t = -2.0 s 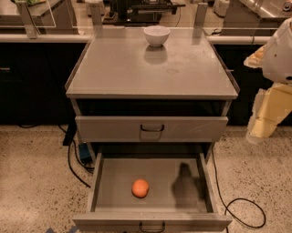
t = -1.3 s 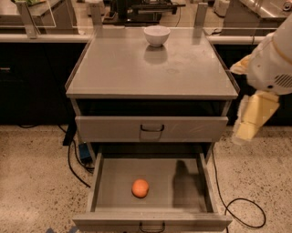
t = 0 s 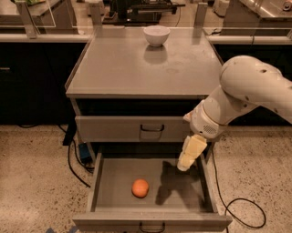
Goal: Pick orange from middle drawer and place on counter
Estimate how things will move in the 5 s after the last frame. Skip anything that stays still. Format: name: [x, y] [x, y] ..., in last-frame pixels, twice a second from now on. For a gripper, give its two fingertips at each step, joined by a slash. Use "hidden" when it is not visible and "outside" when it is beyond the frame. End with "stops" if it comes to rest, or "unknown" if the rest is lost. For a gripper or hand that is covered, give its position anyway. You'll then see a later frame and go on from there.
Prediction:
robot gripper: [182, 168]/[184, 118] [175, 180]/[182, 130] [174, 185]/[182, 135] [174, 192]/[181, 145] [174, 200]/[181, 154] [173, 203]/[180, 158] [172, 205]/[180, 162] [169, 206]/[177, 163] [158, 208]/[167, 166] [148, 210]/[158, 169] [141, 210]/[151, 171]

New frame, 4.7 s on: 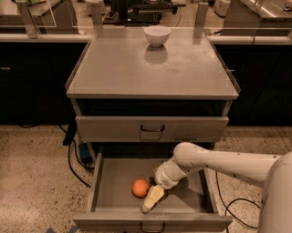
orange: [140, 188] [140, 188] [140, 188] [140, 188] [140, 188] [140, 190] [139, 193] [138, 196] [138, 196] [136, 187] [135, 185]
robot gripper: [144, 211]/[155, 170] [139, 210]/[149, 171] [133, 208]/[144, 172] [131, 209]/[143, 172] [130, 210]/[142, 174] [131, 208]/[141, 176] [131, 203]/[138, 181] [131, 200]/[136, 184] [131, 200]/[136, 184] [130, 190]/[134, 174] [130, 188]/[134, 172]

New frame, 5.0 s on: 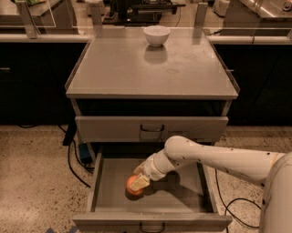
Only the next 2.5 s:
orange: [135, 185] [136, 179] [139, 170] [147, 172] [162, 198] [174, 188]
robot gripper: [130, 188]/[134, 172] [133, 183]/[135, 166] [137, 173]/[138, 156] [142, 160]/[142, 147] [146, 147]/[145, 143] [146, 147]/[145, 143]

